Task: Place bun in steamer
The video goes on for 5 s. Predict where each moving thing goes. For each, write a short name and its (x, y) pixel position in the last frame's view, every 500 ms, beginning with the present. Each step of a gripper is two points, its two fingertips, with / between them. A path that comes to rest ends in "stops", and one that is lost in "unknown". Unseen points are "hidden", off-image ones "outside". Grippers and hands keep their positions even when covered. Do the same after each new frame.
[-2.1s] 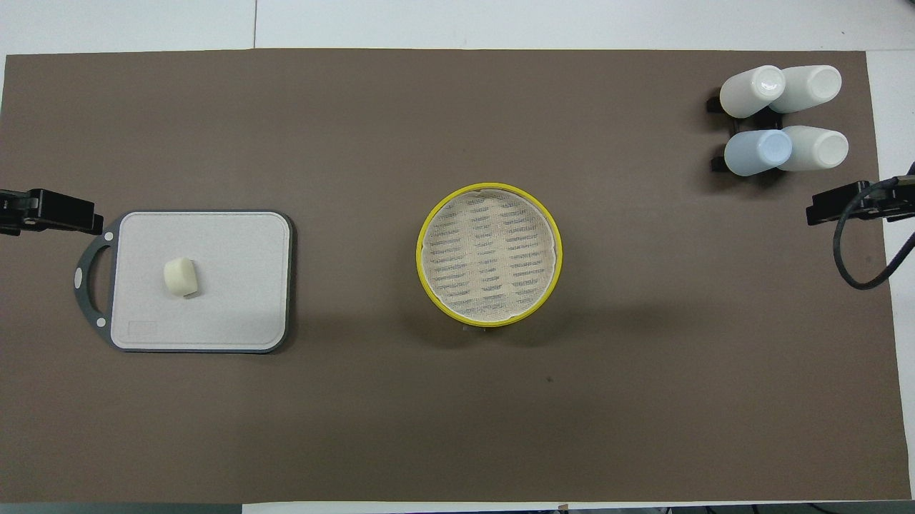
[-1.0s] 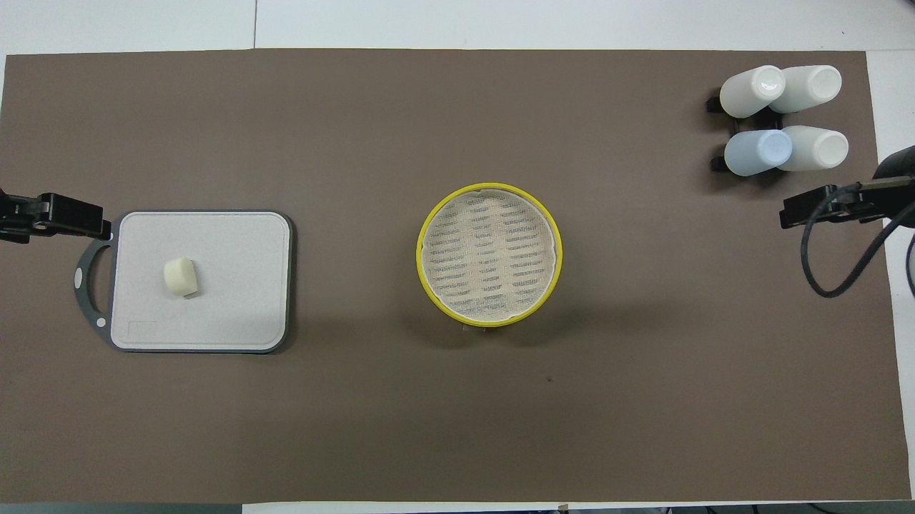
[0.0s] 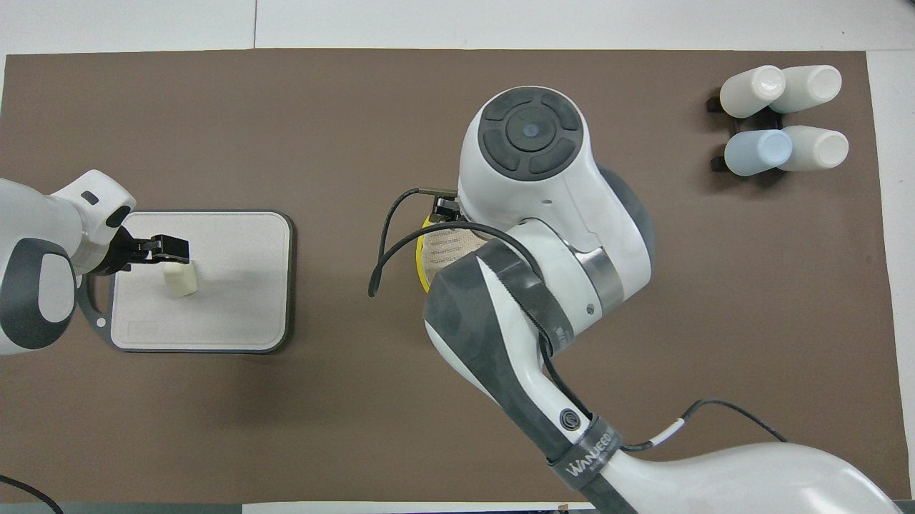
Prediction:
small white bun: (180, 277) (180, 277) (180, 277) (180, 277) (180, 277) (180, 277) (178, 260) (214, 246) (402, 248) hidden hidden
yellow-rimmed steamer lid: (489, 254) (489, 254) (489, 254) (489, 254) (492, 253) (509, 235) (563, 196) hidden hidden hidden (719, 150)
robot's left gripper: (182, 255)/(128, 263) (189, 270)/(137, 279) (198, 271)/(147, 282) (201, 272)/(155, 283) (196, 274)/(167, 281) (192, 274)/(172, 280) (193, 255)/(171, 261) (291, 230)/(270, 241) (413, 237)/(391, 249) (491, 255)/(469, 264) (493, 253)/(473, 261)
robot's right gripper: (522, 233)/(460, 223) (465, 244)/(407, 238) (449, 241)/(395, 236) (446, 246)/(402, 242) (424, 251)/(418, 251) (433, 234)/(428, 233) (496, 194)/(490, 194) (547, 176)/(541, 176) (584, 160)/(578, 161) (631, 149)/(625, 150) (651, 153)/(645, 153)

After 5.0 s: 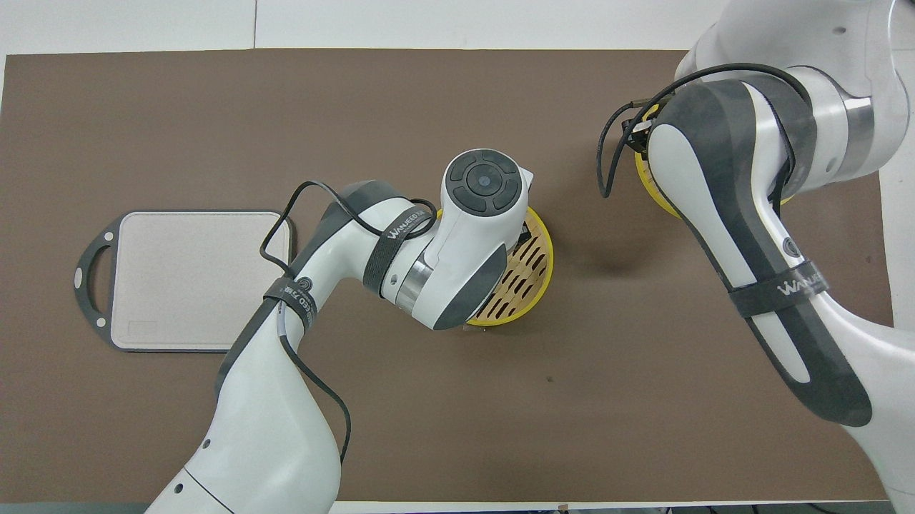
yellow-rimmed steamer lid: (719, 150) (721, 152) (722, 153) (719, 156) (703, 167) (608, 215) hidden (500, 261) (483, 263) (487, 258) (489, 254)
robot's left gripper: (493, 253)/(473, 261) (491, 256)/(472, 264) (503, 251)/(463, 267) (500, 243)/(451, 263) (404, 192)/(350, 225) (267, 198)/(200, 224) (168, 237)/(97, 248) (142, 276)/(74, 281) (149, 256)/(81, 258) (150, 248)/(81, 246) (149, 248)/(80, 246)
robot's right gripper: (651, 153)/(645, 153) (654, 155)/(648, 156) (653, 157)/(647, 158) (651, 162)/(645, 162) (633, 168)/(628, 169) (534, 202)/(528, 202) (456, 241)/(450, 240) (434, 247)/(429, 246) (416, 254)/(411, 253) (420, 248)/(415, 247) (424, 243)/(419, 242)

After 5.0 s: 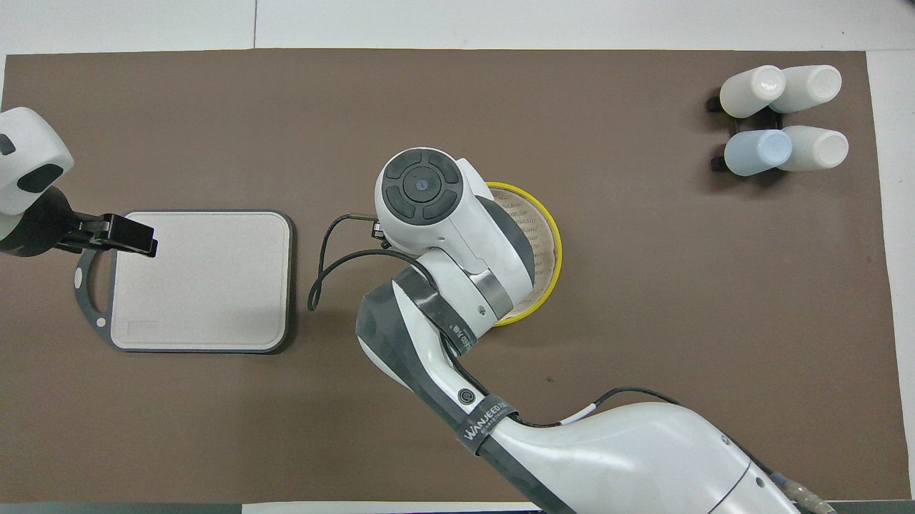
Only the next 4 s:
robot's right gripper: (424, 243)/(419, 242) (424, 243)/(417, 242) (452, 237)/(406, 231) (593, 194)/(526, 206) (786, 182)/(715, 193) (836, 211)/(766, 214) (845, 209)/(774, 211) (855, 208)/(784, 208) (857, 206)/(786, 210)

